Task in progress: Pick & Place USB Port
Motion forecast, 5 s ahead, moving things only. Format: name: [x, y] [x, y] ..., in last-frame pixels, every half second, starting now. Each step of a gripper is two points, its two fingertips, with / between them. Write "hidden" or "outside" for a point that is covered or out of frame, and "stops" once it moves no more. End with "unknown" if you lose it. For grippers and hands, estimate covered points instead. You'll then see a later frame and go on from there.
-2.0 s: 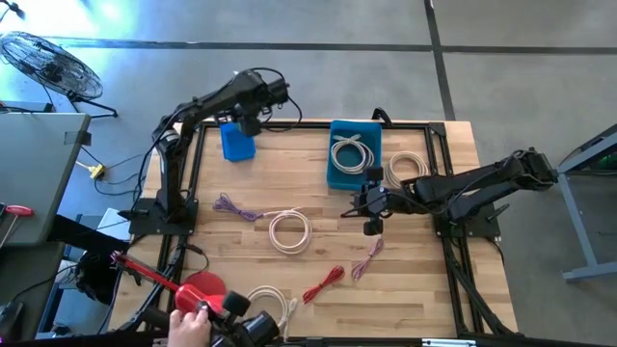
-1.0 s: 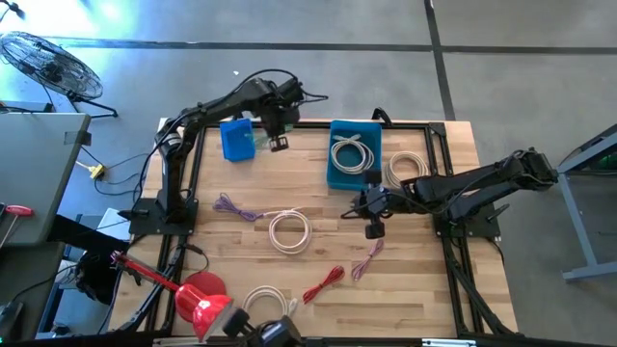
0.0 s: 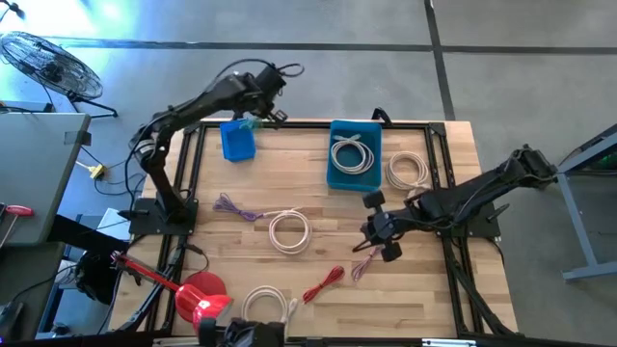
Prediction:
robot's left gripper: [265, 106]/[266, 107] [262, 106]/[262, 106] [247, 106]/[247, 106] [243, 115]/[243, 115] [240, 125]/[240, 125] [241, 134]/[241, 134] [245, 138]/[250, 139] [251, 135]/[255, 135] [242, 137]/[246, 137] [239, 145]/[244, 145] [253, 150]/[258, 151]
robot's right gripper: [361, 231]/[361, 231] [368, 238]/[368, 238] [369, 237]/[369, 237] [371, 241]/[370, 241] [372, 244]/[372, 244] [373, 247]/[373, 247] stops

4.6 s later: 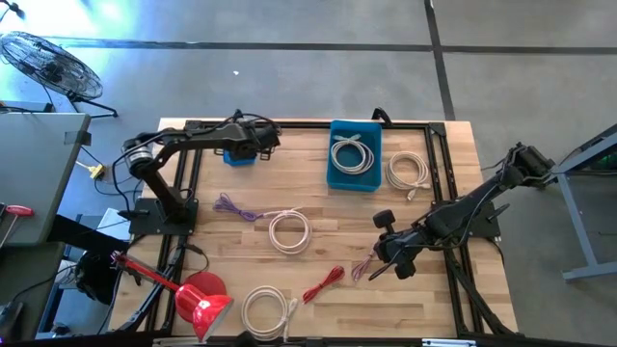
small blue bin: [239, 145] [247, 144] [255, 144] [262, 144] [267, 143] [270, 143] [271, 143] [271, 143] [271, 142] [272, 140] [273, 137]
robot's left gripper: [240, 147]/[245, 148] [256, 149]/[261, 150] [262, 147]/[266, 148] [275, 142]/[279, 143] [278, 141]/[282, 142] [284, 137]/[288, 138] [287, 127]/[290, 131] [258, 155]/[261, 159] [256, 169]/[259, 173] [259, 161]/[263, 163] [266, 159]/[270, 161]

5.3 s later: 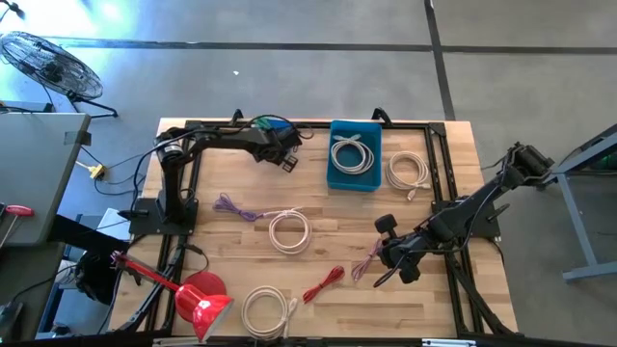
coiled white USB cable: [408, 173] [408, 173] [408, 173] [408, 173] [408, 173] [408, 173] [408, 173] [409, 174] [413, 164] [394, 138] [359, 145]
robot's left gripper: [273, 151]/[277, 153] [278, 153]/[281, 156] [300, 170]/[301, 175] [288, 179]/[287, 184] [274, 176]/[273, 181] [265, 184]/[263, 189] [256, 191]/[256, 196] [255, 194]/[254, 199] [251, 195]/[250, 200] [261, 203]/[260, 208] [268, 209]/[268, 214]
robot's right gripper: [378, 255]/[378, 255] [378, 255]/[378, 255] [371, 243]/[371, 243] [365, 214]/[365, 206] [396, 198]/[402, 185] [402, 194]/[408, 183] [405, 193]/[412, 182] [401, 191]/[403, 186] [409, 177]/[409, 176] [386, 158]/[386, 157] [354, 169]/[354, 168]

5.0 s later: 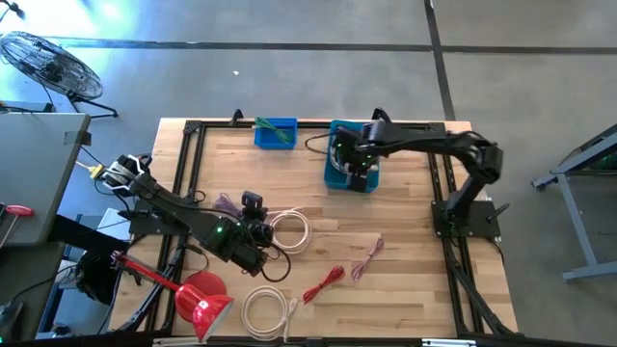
coiled white USB cable: [359, 145] [351, 156] stops
pink cable bundle: [367, 259] [367, 259] [367, 259] [367, 259] [367, 259] [367, 259] [366, 257] [360, 246] [354, 236] [349, 230] [345, 230]
robot's left gripper: [268, 209]/[268, 214] [268, 210]/[267, 214] [269, 209]/[269, 214] [291, 227]/[290, 231] [303, 242]/[302, 247] [308, 247]/[306, 252] [307, 249]/[306, 254] [307, 247]/[306, 253] [313, 234]/[312, 238] [328, 227]/[327, 235] [336, 216]/[334, 236]
robot's right gripper: [354, 169]/[354, 168] [350, 176]/[352, 166] [359, 208]/[354, 193] [360, 257]/[351, 242] [369, 277]/[360, 263] [370, 278]/[361, 264] [372, 265]/[367, 252] [359, 253]/[359, 251] [354, 233]/[354, 232] [348, 236]/[348, 235] [345, 236]/[345, 235]

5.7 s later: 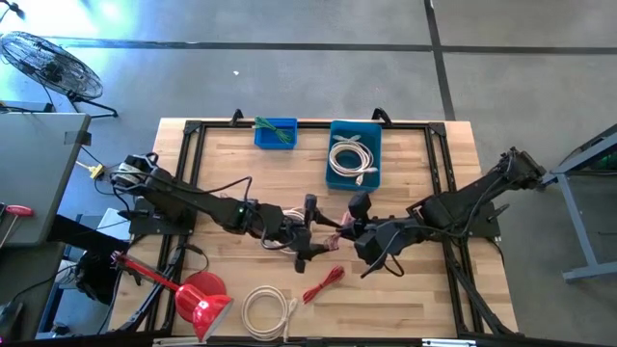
pink cable bundle: [339, 230] [322, 200] [305, 169] [287, 138] [283, 134] [280, 130] [276, 127] [276, 133] stops
robot's left gripper: [344, 228]/[340, 248] [343, 234]/[342, 236] [334, 196]/[334, 197] [292, 113]/[292, 114] [277, 117]/[277, 118] [288, 124]/[288, 125] [290, 127]/[290, 128] [284, 127]/[284, 131] [279, 124]/[279, 130] [284, 155]/[284, 161] [282, 200]/[282, 206]
robot's right gripper: [339, 233]/[338, 232] [338, 233]/[337, 230] [358, 212]/[358, 201] [381, 219]/[381, 207] [381, 209]/[381, 198] [384, 201]/[384, 192] [384, 198]/[384, 190] [384, 198]/[384, 190] [384, 199]/[383, 190] stops

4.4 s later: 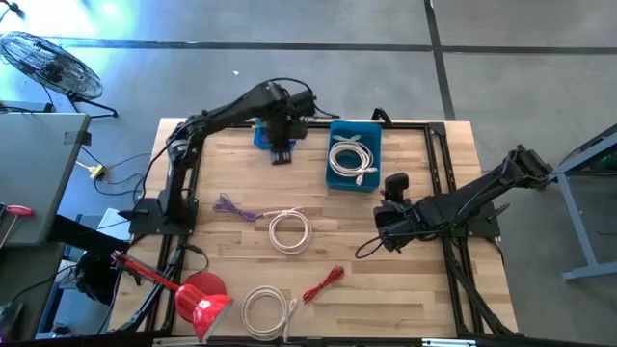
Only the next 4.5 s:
coiled white USB cable: [289, 231] [289, 231] [289, 231] [289, 231] [291, 229] [293, 224] [313, 196] [337, 162] [350, 152] [354, 157]
robot's left gripper: [280, 145]/[281, 151] [284, 190]/[284, 197] [287, 216]/[287, 222] [292, 209]/[292, 215] [291, 213]/[291, 215] [297, 206]/[297, 208] [313, 182]/[312, 183] [348, 124]/[348, 126] [356, 140]/[355, 141] [358, 128]/[357, 142]
robot's right gripper: [382, 199]/[382, 191] [382, 203]/[381, 194] [381, 206]/[380, 197] [379, 206]/[378, 198] [379, 206]/[378, 198] [379, 206]/[378, 198] [384, 197]/[384, 189] [396, 195]/[398, 186] stops

